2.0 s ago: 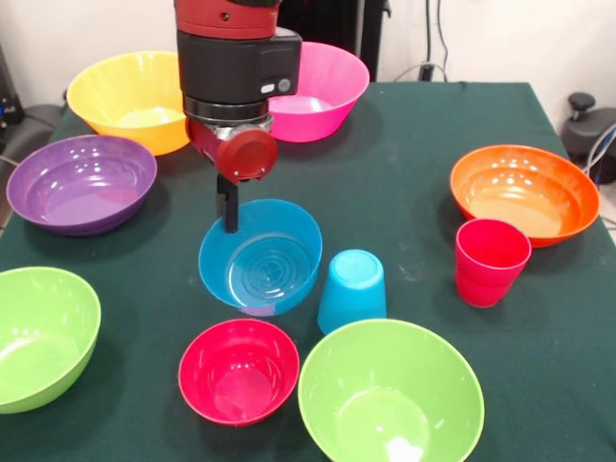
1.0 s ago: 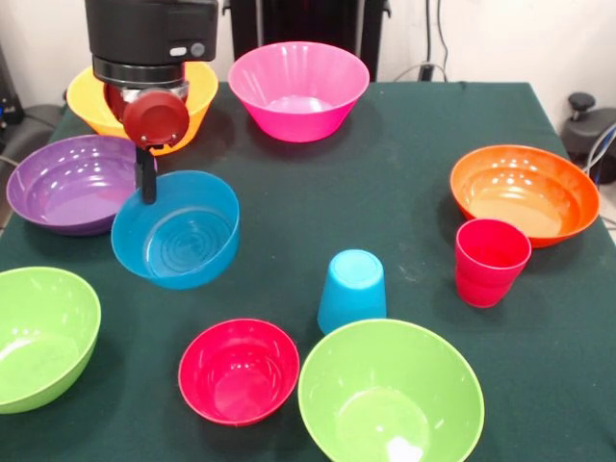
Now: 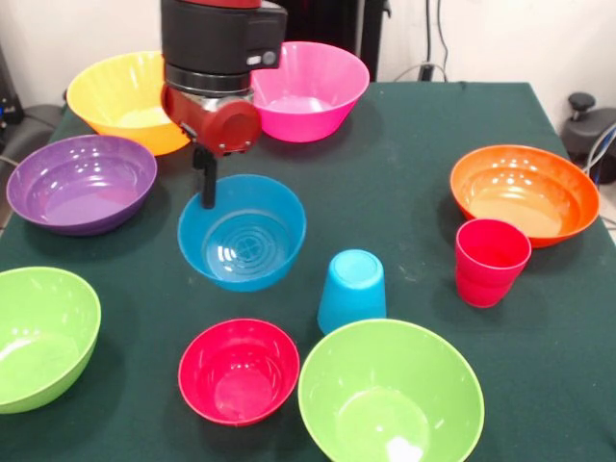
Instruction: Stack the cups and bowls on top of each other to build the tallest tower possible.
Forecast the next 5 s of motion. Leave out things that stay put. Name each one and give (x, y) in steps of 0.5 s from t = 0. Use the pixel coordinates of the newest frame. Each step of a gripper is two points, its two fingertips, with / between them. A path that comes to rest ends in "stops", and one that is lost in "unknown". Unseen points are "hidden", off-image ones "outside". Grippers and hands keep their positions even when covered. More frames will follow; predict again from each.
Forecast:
blue plastic bowl: (242, 233) (255, 240) (233, 250) (215, 259) (222, 266) (248, 271) (280, 273) (300, 271) (326, 264) (366, 256) (370, 253)
gripper: (200, 203)/(200, 203) (212, 209)/(212, 209) (191, 215)/(191, 215) (169, 222)/(169, 222) (175, 226)/(175, 226) (202, 230)/(202, 230) (239, 232)/(239, 232) (251, 229)/(251, 229) (281, 222)/(281, 222) (325, 215)/(325, 215) (324, 211)/(324, 211)

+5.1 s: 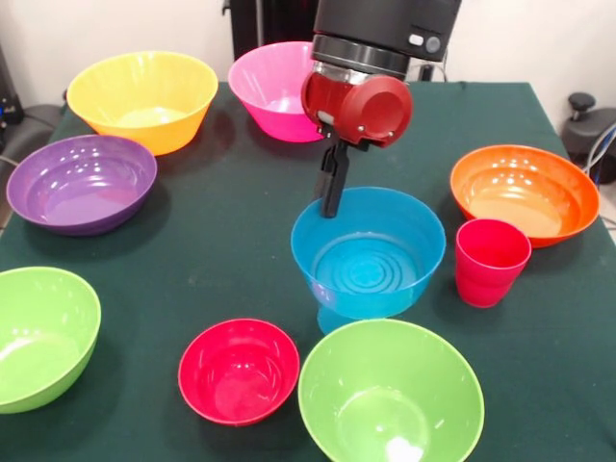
blue plastic bowl: (368, 252) (322, 242) (302, 234) (306, 233) (307, 236) (322, 251) (331, 268) (319, 271) (319, 266) (324, 260) (324, 256)
gripper: (321, 211)/(321, 211) (279, 201)/(279, 201) (271, 195)/(271, 195) (274, 195)/(274, 195) (274, 197)/(274, 197) (289, 211)/(289, 211) (307, 231)/(307, 231) (285, 230)/(285, 230) (284, 227)/(284, 227) (290, 220)/(290, 220) (290, 215)/(290, 215)

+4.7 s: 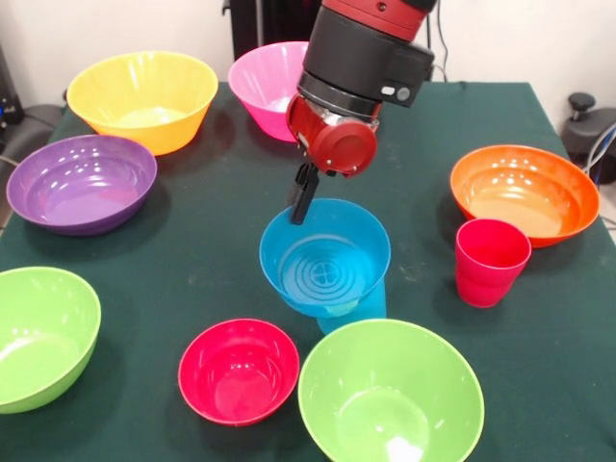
blue plastic bowl: (325, 257) (323, 256) (325, 262) (322, 270) (327, 269) (330, 265) (332, 263) (334, 263) (341, 262) (353, 261) (370, 258)
gripper: (291, 217)/(291, 217) (290, 215)/(290, 215) (292, 221)/(292, 221) (293, 227)/(293, 227) (296, 226)/(296, 226) (297, 221)/(297, 221) (303, 219)/(303, 219) (306, 220)/(306, 220) (310, 219)/(310, 219) (318, 219)/(318, 219) (337, 215)/(337, 215)

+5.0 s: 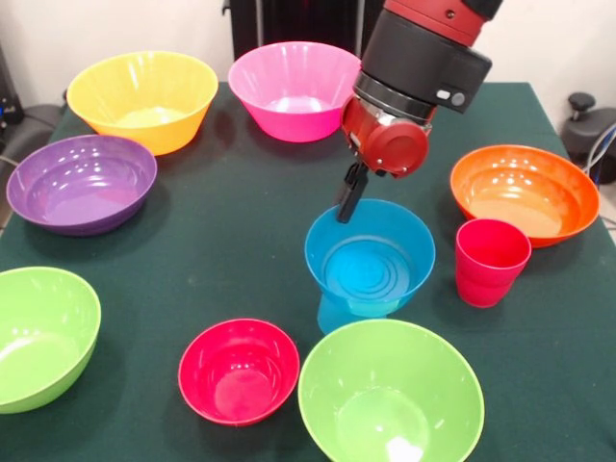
blue plastic bowl: (370, 258) (366, 244) (337, 239) (323, 239) (335, 239) (337, 244) (336, 245) (336, 245) (334, 251) (325, 256) (317, 255)
gripper: (337, 215)/(337, 215) (335, 204)/(335, 204) (314, 197)/(314, 197) (293, 196)/(293, 196) (307, 198)/(307, 198) (322, 206)/(322, 206) (321, 208)/(321, 208) (321, 208)/(321, 208) (311, 211)/(311, 211) (303, 216)/(303, 216) (295, 216)/(295, 216)

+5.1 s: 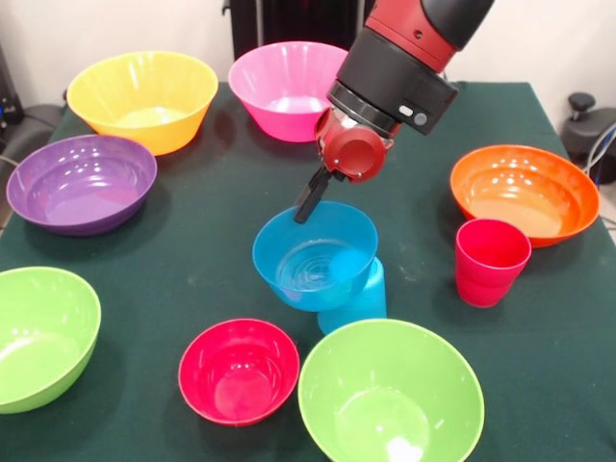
blue plastic bowl: (316, 255) (323, 253) (323, 252) (321, 248) (333, 252) (338, 253) (335, 255) (331, 261) (327, 264) (328, 261) (342, 264)
gripper: (295, 215)/(295, 215) (298, 212)/(298, 212) (298, 211)/(298, 211) (295, 206)/(295, 206) (313, 212)/(313, 212) (313, 212)/(313, 212) (308, 211)/(308, 211) (308, 217)/(308, 217) (305, 219)/(305, 219) (306, 215)/(306, 215) (319, 217)/(319, 217)

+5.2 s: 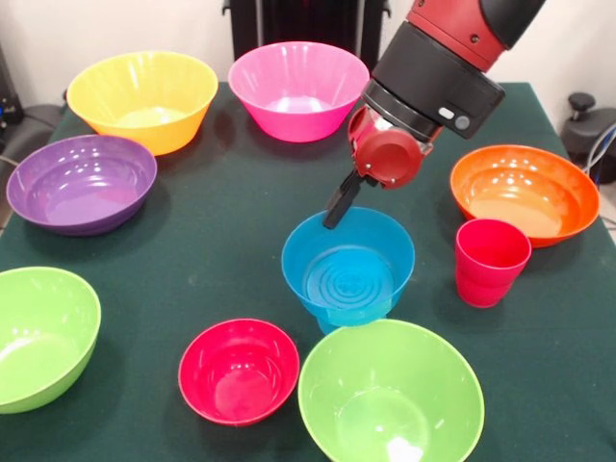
blue plastic bowl: (347, 265) (352, 265) (366, 264) (385, 263) (386, 258) (376, 237) (369, 224) (364, 222) (359, 222) (359, 227) (359, 229)
gripper: (324, 219)/(324, 219) (331, 220)/(331, 220) (344, 220)/(344, 220) (362, 219)/(362, 219) (362, 213)/(362, 213) (354, 193)/(354, 193) (348, 180)/(348, 180) (343, 180)/(343, 180) (339, 180)/(339, 180) (340, 185)/(340, 185) (338, 187)/(338, 187)

